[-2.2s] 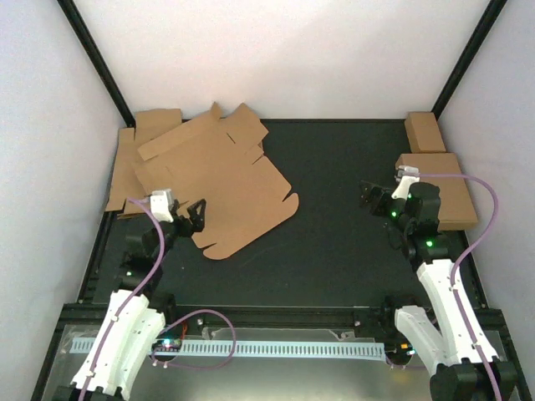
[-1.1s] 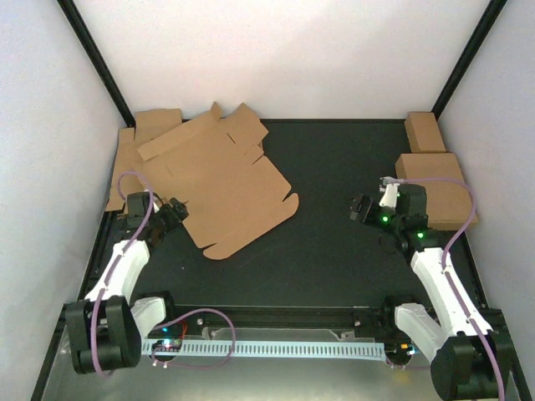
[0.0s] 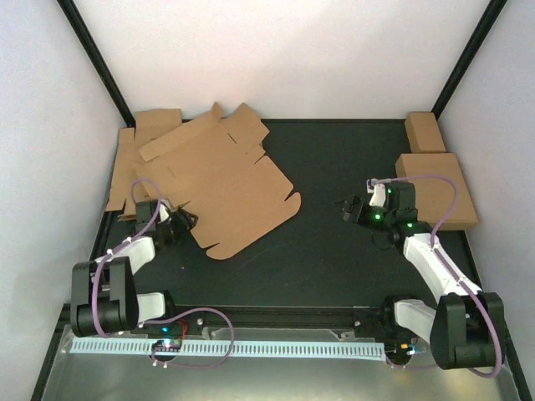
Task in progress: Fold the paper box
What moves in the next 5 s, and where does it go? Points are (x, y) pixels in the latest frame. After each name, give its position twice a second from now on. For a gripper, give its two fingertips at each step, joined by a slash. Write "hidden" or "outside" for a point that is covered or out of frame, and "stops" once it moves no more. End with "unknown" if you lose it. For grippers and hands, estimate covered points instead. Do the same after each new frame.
flat brown cardboard box blank: (221, 180) (227, 177) (224, 176) (248, 184) (263, 186) (273, 180) (275, 174) (271, 173) (270, 171) (262, 163) (246, 149)
robot's left gripper: (186, 230)/(197, 218) (208, 217)/(208, 216) (208, 212)/(208, 212) (230, 224)/(231, 224) (223, 240)/(231, 216) (201, 214)/(222, 199) (194, 181)/(222, 176) (198, 176)/(213, 174) (205, 175)/(208, 175) (200, 163)/(201, 163) (195, 165)/(195, 165)
robot's right gripper: (332, 204)/(352, 211) (315, 214)/(332, 221) (298, 224)/(311, 236) (294, 216)/(300, 227) (314, 209)/(314, 209) (339, 203)/(339, 203) (346, 208)/(347, 208) (351, 207)/(351, 207) (345, 204)/(345, 204) (338, 205)/(360, 199) (346, 182)/(377, 174)

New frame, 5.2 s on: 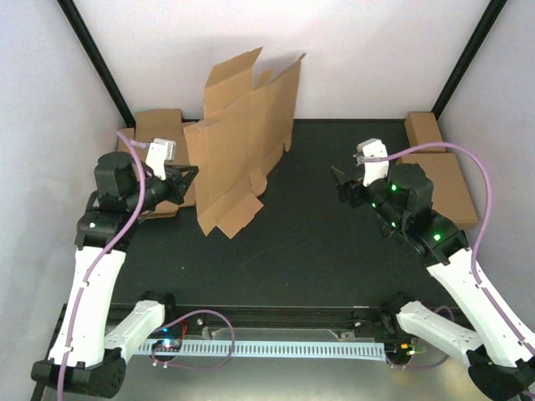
flat brown cardboard box blank: (239, 142) (261, 167) (281, 190) (284, 196) (288, 203) (280, 205) (278, 206) (278, 206) (278, 206) (288, 202) (297, 202)
robot's left gripper: (196, 168)/(196, 169) (214, 181)/(214, 181) (214, 189)/(214, 189) (210, 189)/(211, 189) (224, 177)/(226, 179) (237, 157)/(243, 160) (191, 180)/(222, 183) (188, 216)/(214, 208) (194, 217)/(217, 208) (211, 211)/(216, 209) (220, 210)/(226, 207)
robot's right gripper: (333, 169)/(362, 155) (334, 171)/(364, 156) (348, 171)/(380, 160) (321, 208)/(345, 201) (352, 200)/(376, 210) (353, 215)/(376, 227) (350, 225)/(372, 237) (349, 228)/(371, 240) (345, 229)/(367, 240) (342, 230)/(364, 241) (340, 231)/(360, 241)

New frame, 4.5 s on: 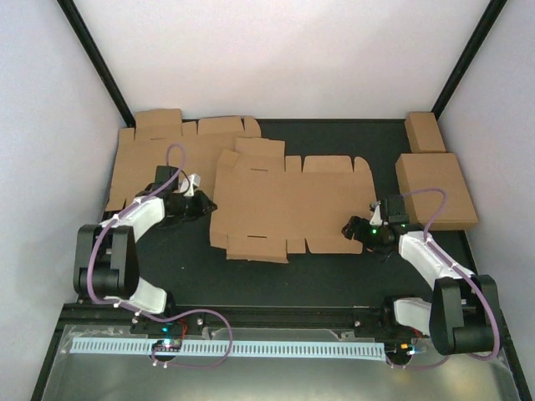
flat brown cardboard box blank: (288, 202) (298, 202) (300, 201) (297, 199) (289, 190) (289, 196) (292, 206) (296, 216) (298, 216) (299, 219) (298, 222)
robot's left gripper: (212, 210)/(216, 208) (220, 210)/(226, 207) (226, 214)/(232, 211) (227, 215)/(233, 212) (227, 200)/(227, 200) (226, 190)/(226, 190) (249, 171)/(249, 171) (258, 179)/(258, 179) (259, 178)/(259, 179) (260, 183)/(260, 184) (264, 187)/(264, 187)
robot's right gripper: (342, 230)/(364, 241) (340, 231)/(360, 241) (340, 240)/(349, 244) (337, 243)/(340, 244) (334, 239)/(339, 241) (352, 222)/(352, 222) (332, 249)/(332, 249) (315, 240)/(315, 240) (337, 211)/(338, 212) (348, 204)/(348, 205) (345, 199)/(345, 200)

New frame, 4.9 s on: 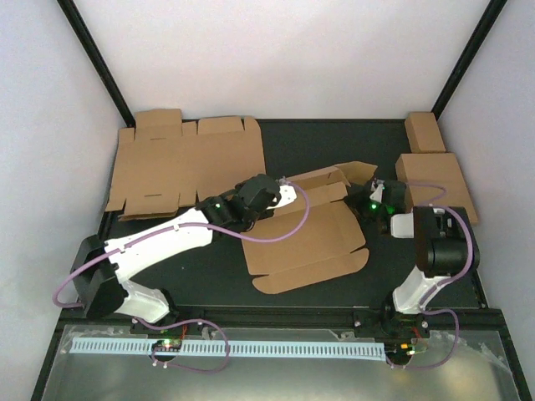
robot's left gripper: (263, 187)/(264, 187) (266, 186)/(266, 187) (265, 186)/(266, 186) (268, 186)/(268, 187) (267, 184)/(267, 185) (267, 183)/(267, 184) (267, 184)/(267, 185) (266, 185)/(270, 197) (279, 171)/(296, 201) (279, 162)/(298, 182) (282, 171)/(297, 186)
robot's right gripper: (345, 199)/(345, 199) (342, 191)/(348, 199) (330, 194)/(334, 197) (325, 199)/(329, 202) (336, 196)/(343, 203) (335, 167)/(344, 176) (323, 164)/(330, 178) (319, 170)/(319, 171) stops

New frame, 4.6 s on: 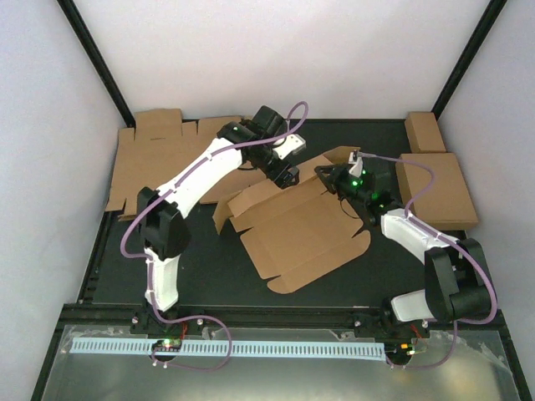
flat brown cardboard box blank: (297, 218) (298, 220) (299, 221) (299, 223) (297, 225) (298, 228) (298, 229) (298, 229) (298, 230) (297, 232) (297, 235)
robot's left gripper: (280, 167)/(297, 184) (284, 172)/(298, 188) (282, 175)/(295, 189) (280, 174)/(291, 186) (279, 178)/(290, 190) (280, 182)/(291, 194) stops
robot's right gripper: (316, 169)/(316, 170) (315, 169)/(316, 171) (314, 170)/(315, 172) (314, 172)/(316, 176) (340, 180)/(343, 182) (340, 199)/(340, 199) (340, 206)/(340, 206) (334, 198)/(334, 198) (328, 190)/(328, 190) (314, 201)/(314, 201) (315, 201)/(315, 201)

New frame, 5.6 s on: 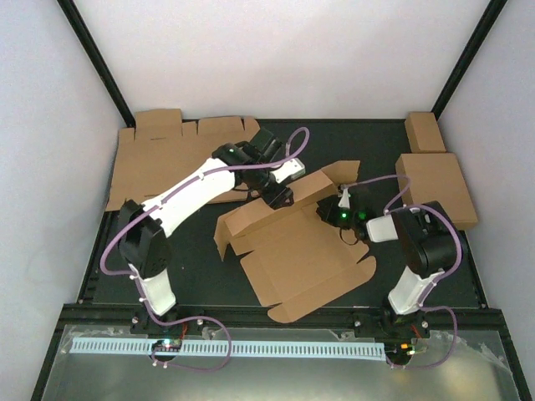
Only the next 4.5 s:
robot's left gripper: (281, 192)/(291, 205) (282, 197)/(292, 210) (282, 197)/(292, 212) (283, 198)/(293, 213) (283, 198)/(293, 213) (283, 202)/(293, 217) (283, 203)/(293, 218) stops
robot's right gripper: (318, 210)/(318, 210) (323, 211)/(323, 211) (331, 201)/(331, 201) (339, 202)/(339, 202) (320, 207)/(320, 207) (325, 208)/(325, 208) (346, 198)/(346, 198) (328, 197)/(328, 197) (325, 194)/(325, 194) (330, 199)/(330, 199)

